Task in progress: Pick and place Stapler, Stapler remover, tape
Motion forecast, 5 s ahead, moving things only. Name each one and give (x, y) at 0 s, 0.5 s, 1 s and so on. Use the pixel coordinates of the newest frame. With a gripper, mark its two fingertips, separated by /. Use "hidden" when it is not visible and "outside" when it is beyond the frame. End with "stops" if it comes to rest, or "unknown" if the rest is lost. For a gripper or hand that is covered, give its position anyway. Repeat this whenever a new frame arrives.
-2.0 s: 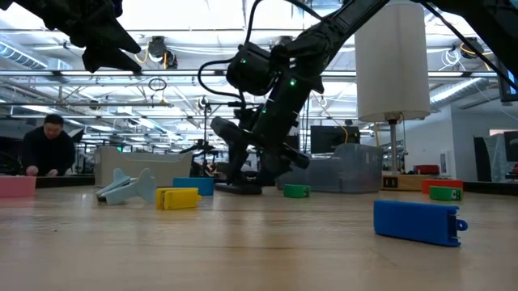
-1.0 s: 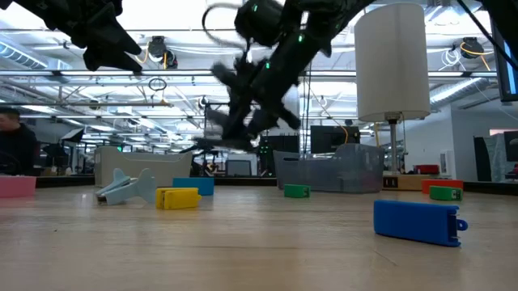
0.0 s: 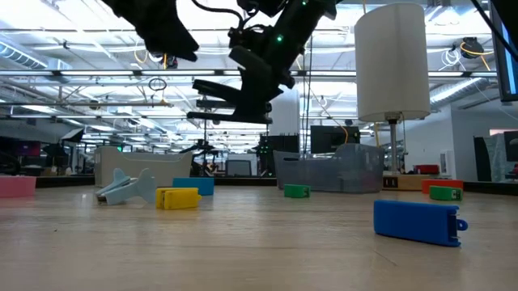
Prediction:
black stapler: (229, 103) (226, 101) (223, 98) (217, 96) (205, 104) (175, 109) (161, 121) (151, 136) (151, 150) (148, 163) hidden
robot's left gripper: (197, 60)/(199, 52) (213, 75)/(213, 70) (218, 98)/(217, 95) (212, 103)/(209, 99) (203, 109)/(201, 105) (169, 111)/(171, 112) (147, 120)/(153, 122) (149, 137)/(155, 137) (150, 149)/(155, 150) (148, 160)/(153, 162) (146, 161)/(155, 164)
robot's right gripper: (240, 112)/(245, 113) (241, 112)/(246, 112) (238, 109)/(243, 109) (233, 105)/(238, 105) (226, 101)/(235, 103) (234, 106)/(242, 108) (238, 110)/(246, 110) (238, 109)/(246, 111) (234, 108)/(243, 110) stops

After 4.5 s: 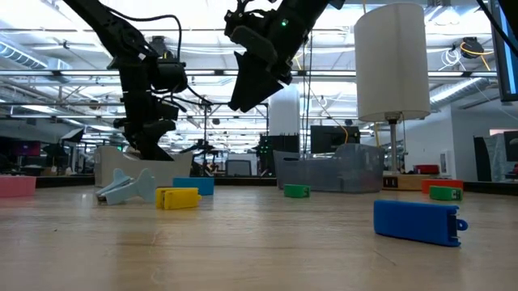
green mini stapler: (446, 193) (446, 193) (446, 193) (446, 193) (446, 193) (446, 193) (446, 193) (449, 193) (456, 194) (433, 178) (345, 87)
robot's left gripper: (148, 160)/(153, 162) (146, 161)/(155, 164) (144, 143)/(152, 144) (137, 105)/(145, 98) (133, 76)/(139, 65) (132, 71)/(138, 61) (143, 62)/(149, 50) (143, 62)/(149, 50) (143, 63)/(149, 51) (148, 59)/(153, 45) (191, 39)/(191, 18)
robot's right gripper: (233, 108)/(243, 110) (232, 107)/(243, 109) (241, 113)/(250, 114) (290, 133)/(296, 133) (372, 135)/(373, 131) (448, 149)/(454, 137) (442, 172)/(469, 170) (426, 195)/(460, 199) (439, 201)/(460, 202) (432, 190)/(439, 192) (306, 50)/(308, 57)

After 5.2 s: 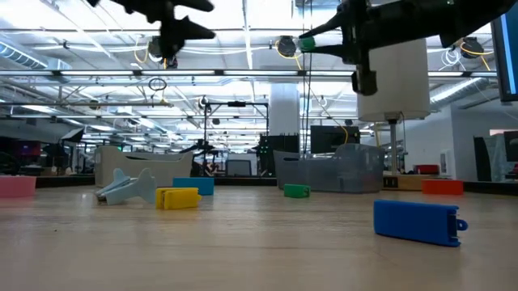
green mini stapler: (305, 44) (275, 26) (262, 20) (252, 18) (245, 17) (244, 19) (242, 20) stops
robot's left gripper: (215, 35)/(214, 11) (252, 34)/(252, 5) (258, 32)/(258, 4) (259, 35)/(260, 8) (258, 38)/(259, 11) (257, 31)/(257, 18) (256, 32)/(256, 19) (255, 34)/(255, 22) (253, 34)/(253, 22) (251, 30)/(251, 18) (250, 30)/(250, 17)
robot's right gripper: (298, 43)/(300, 51) (267, 23)/(267, 30) (254, 17)/(255, 24) (255, 22)/(256, 29) (237, 18)/(238, 25) (237, 18)/(238, 25) (236, 17)/(237, 28) (235, 12)/(237, 30) (235, 11)/(238, 36) (236, 20)/(239, 44) (238, 37)/(243, 60)

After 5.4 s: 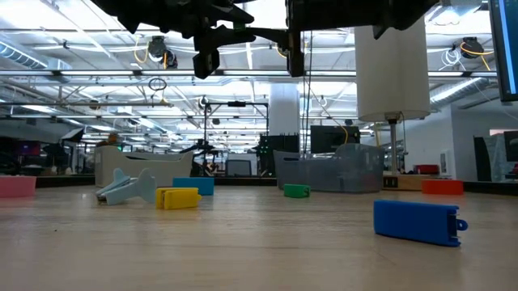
green mini stapler: (239, 22) (239, 21) (232, 20) (204, 71) (153, 121) (157, 151) hidden hidden hidden hidden hidden
robot's left gripper: (250, 30)/(250, 17) (245, 35)/(245, 22) (241, 21)/(240, 10) (212, 79)/(213, 73) (154, 127)/(158, 126) (159, 155)/(163, 155) (161, 159)/(167, 160) (164, 149)/(174, 147) (182, 84)/(186, 73) (155, 70)/(155, 53) (149, 62)/(147, 44)
robot's right gripper: (238, 35)/(243, 57) (240, 31)/(243, 51) (243, 38)/(247, 56) (253, 68)/(259, 86) (251, 55)/(256, 74) (247, 48)/(252, 67) (247, 48)/(252, 67) (245, 39)/(250, 59) (253, 58)/(258, 77) (250, 56)/(255, 74) (259, 64)/(268, 76)

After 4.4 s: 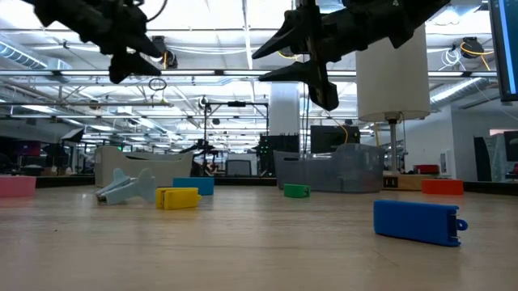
green mini stapler: (297, 191) (297, 191) (297, 191) (297, 191) (298, 191) (299, 191) (301, 192) (296, 192) (292, 192) (287, 192) (287, 192)
robot's left gripper: (160, 73)/(161, 57) (149, 62)/(147, 44) stops
robot's right gripper: (252, 61)/(258, 79) (248, 58)/(255, 73) (275, 105)/(287, 113) (284, 150)/(297, 155) (290, 163)/(303, 166) (291, 186)/(304, 188) (289, 187)/(303, 190) (285, 186)/(298, 189) (293, 188)/(294, 189) (279, 173)/(285, 175) (273, 170)/(293, 178)

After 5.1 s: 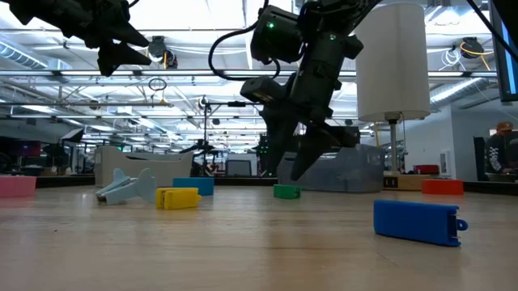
green mini stapler: (287, 192) (287, 192) (284, 192) (283, 192) (284, 191) (259, 147) (218, 73) (199, 37) stops
robot's left gripper: (150, 62)/(149, 47) (150, 62)/(149, 47) (150, 63)/(150, 47) (150, 63)/(150, 48) (151, 63)/(150, 48) (153, 55)/(152, 39) (175, 42)/(168, 19) (200, 37)/(191, 10) (206, 41)/(197, 12) (202, 29)/(199, 21) (206, 37)/(204, 30)
robot's right gripper: (273, 170)/(293, 178) (277, 172)/(296, 179) (272, 195)/(291, 201) (288, 211)/(302, 213) (294, 213)/(306, 215) (281, 190)/(286, 192) (202, 54)/(206, 61) (194, 31)/(196, 39) (194, 31)/(197, 39) (193, 28)/(196, 36) (196, 27)/(203, 49)

